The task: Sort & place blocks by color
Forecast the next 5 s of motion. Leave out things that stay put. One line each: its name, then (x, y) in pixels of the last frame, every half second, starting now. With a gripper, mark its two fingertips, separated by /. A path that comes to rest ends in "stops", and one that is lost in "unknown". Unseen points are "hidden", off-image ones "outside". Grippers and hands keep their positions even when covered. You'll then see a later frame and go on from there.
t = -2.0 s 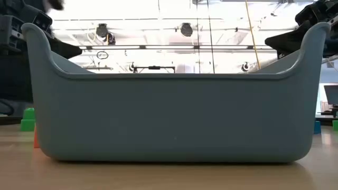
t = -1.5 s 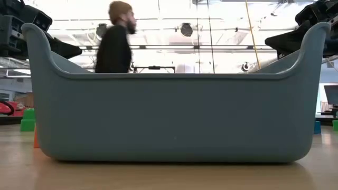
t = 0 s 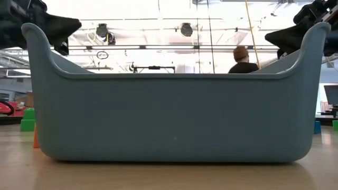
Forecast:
robot's left gripper: (81, 23)/(79, 21) (83, 24)/(81, 21) (97, 25)/(96, 13) (117, 33)/(126, 29) (121, 43)/(131, 40) (126, 38)/(135, 33) (127, 35)/(136, 29) (128, 35)/(137, 28) (127, 39)/(136, 31) (126, 42)/(136, 33) (128, 38)/(137, 29)
robot's right gripper: (267, 45)/(267, 45) (267, 38)/(267, 38) (253, 18)/(250, 25) (218, 55)/(219, 54) (244, 101)/(241, 96) (243, 109)/(239, 103) (243, 113)/(241, 109) (247, 122)/(245, 118) (249, 121)/(248, 119) (238, 99)/(237, 98) (217, 57)/(215, 58)

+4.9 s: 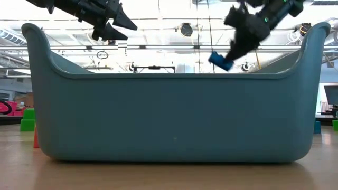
blue toy block: (221, 61) (195, 58) (203, 40) (209, 21) hidden hidden hidden hidden hidden hidden hidden
green toy block: (337, 125) (337, 125) (337, 125) (337, 125) (337, 125) (337, 125) (337, 125) (337, 125) (337, 125) (336, 122) (264, 82)
robot's right gripper: (222, 61)/(221, 63) (199, 61)/(197, 63) (212, 42)/(205, 47) (219, 16)/(207, 26) (213, 40)/(197, 55) (216, 46)/(207, 57) (257, 65)/(257, 64) (337, 97)/outside outside outside (252, 68)/(252, 71)

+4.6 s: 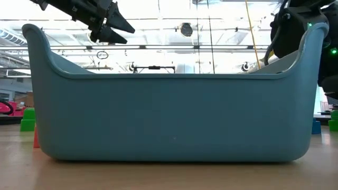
green toy block: (335, 122) (247, 72) (193, 58) hidden hidden hidden hidden hidden hidden hidden hidden
blue toy block: (310, 127) (310, 127) (310, 127) (310, 127) (310, 127) (310, 127) (310, 127) (309, 127) (307, 127) hidden (206, 50)
robot's left gripper: (127, 42)/(135, 32) (128, 41)/(135, 32) (127, 42)/(135, 32) (127, 43)/(134, 34) (126, 44)/(134, 35) (126, 44)/(134, 34) (126, 45)/(133, 35) (124, 47)/(132, 38) (126, 45)/(132, 34) (131, 37)/(135, 23) (131, 36)/(135, 23)
robot's right gripper: outside (225, 50)/(226, 54) (193, 67)/(195, 70) (196, 64)/(200, 68) (249, 67)/(250, 74) (284, 107)/(288, 108) (290, 109)/(293, 111) (301, 131)/(299, 126) (287, 123)/(285, 120) (234, 89)/(236, 88) (210, 62)/(210, 66)

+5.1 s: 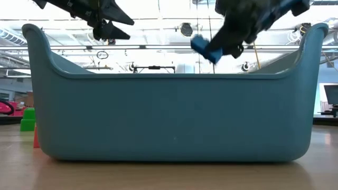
blue toy block: (206, 50) (220, 24) (221, 27) (222, 30) (223, 32) hidden hidden hidden hidden hidden hidden
robot's left gripper: (130, 38)/(134, 25) (127, 44)/(133, 33) (125, 47)/(132, 36) stops
robot's right gripper: (207, 50)/(207, 56) (223, 26)/(214, 37) (226, 33)/(215, 46) (226, 33)/(214, 46) (227, 32)/(214, 47) (231, 35)/(215, 52) (231, 51)/(234, 51) (262, 85)/(266, 83) (286, 106)/(286, 102) (288, 112)/(288, 108) (280, 122)/(285, 119)

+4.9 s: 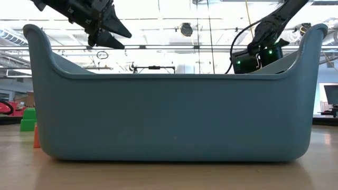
robot's right gripper: (284, 119)/(288, 116) (249, 112)/(254, 113) (258, 108)/(254, 107) (255, 116)/(250, 113) (262, 126)/(254, 120) (253, 117)/(251, 116) (201, 76)/(203, 76) (184, 70)/(186, 70) (185, 91)/(187, 91) (180, 86)/(188, 87) (188, 66)/(193, 70)

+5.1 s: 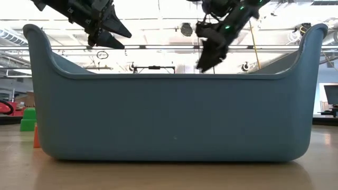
robot's left gripper: (125, 48)/(131, 37) (127, 44)/(133, 32) (135, 20)/(137, 3) outside outside (138, 2)/outside (138, 3)/outside (138, 2)/outside (137, 5)/outside stops
robot's right gripper: (199, 69)/(203, 72) (272, 69)/(271, 75) outside outside outside outside outside outside outside outside outside

